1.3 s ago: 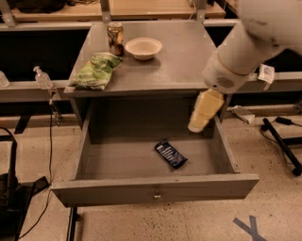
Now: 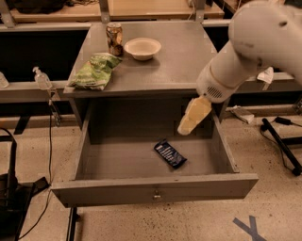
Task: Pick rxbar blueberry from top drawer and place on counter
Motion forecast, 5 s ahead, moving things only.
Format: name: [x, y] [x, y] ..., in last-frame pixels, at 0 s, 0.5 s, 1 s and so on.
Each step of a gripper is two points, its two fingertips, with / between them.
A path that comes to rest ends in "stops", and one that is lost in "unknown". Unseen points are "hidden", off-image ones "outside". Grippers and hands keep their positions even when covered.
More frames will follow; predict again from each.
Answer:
robot gripper with yellow fingers: [182, 132]/[199, 85] [165, 151]/[182, 112] [158, 153]/[176, 119] [158, 154]/[176, 121] [158, 157]/[174, 129] [158, 159]/[172, 140] [159, 158]/[170, 145] [159, 155]/[171, 144] [164, 150]/[175, 139] [168, 145]/[180, 134] [168, 143]/[182, 131]

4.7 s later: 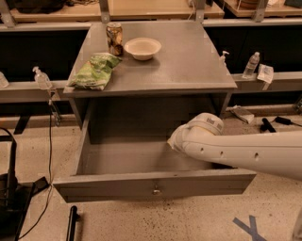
robot gripper with yellow fingers: [169, 143]/[182, 132] [168, 143]/[182, 131] [164, 148]/[186, 126] [168, 150]/[191, 117] [176, 147]/[196, 112] [177, 146]/[197, 111] [178, 146]/[197, 110] [185, 147]/[200, 113] [187, 146]/[199, 117] [188, 145]/[196, 122] [188, 143]/[193, 126]

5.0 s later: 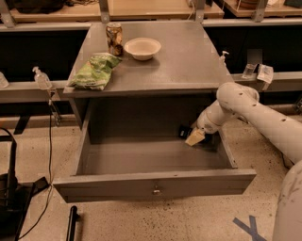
dark blue snack bar: [195, 135] [195, 135] [193, 131] [190, 124] [190, 116] [196, 105] [198, 95] [196, 84] [195, 73] [192, 74] [191, 74]
robot gripper with yellow fingers: [188, 143]/[193, 126] [189, 141]/[193, 128] [188, 137]/[189, 124] [185, 130]/[186, 116] [185, 122]/[186, 106] [191, 113]/[192, 96] [193, 104]/[194, 86] [191, 92]/[193, 75] [190, 79]/[192, 64] [187, 79]/[190, 65] [184, 80]/[188, 65]

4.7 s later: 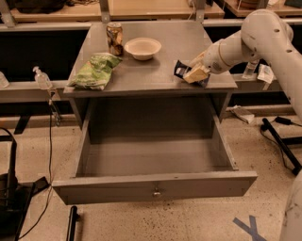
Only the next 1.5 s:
robot gripper with yellow fingers: [185, 79]/[189, 65] [183, 82]/[190, 62] [182, 91]/[196, 53] [187, 81]/[204, 40]

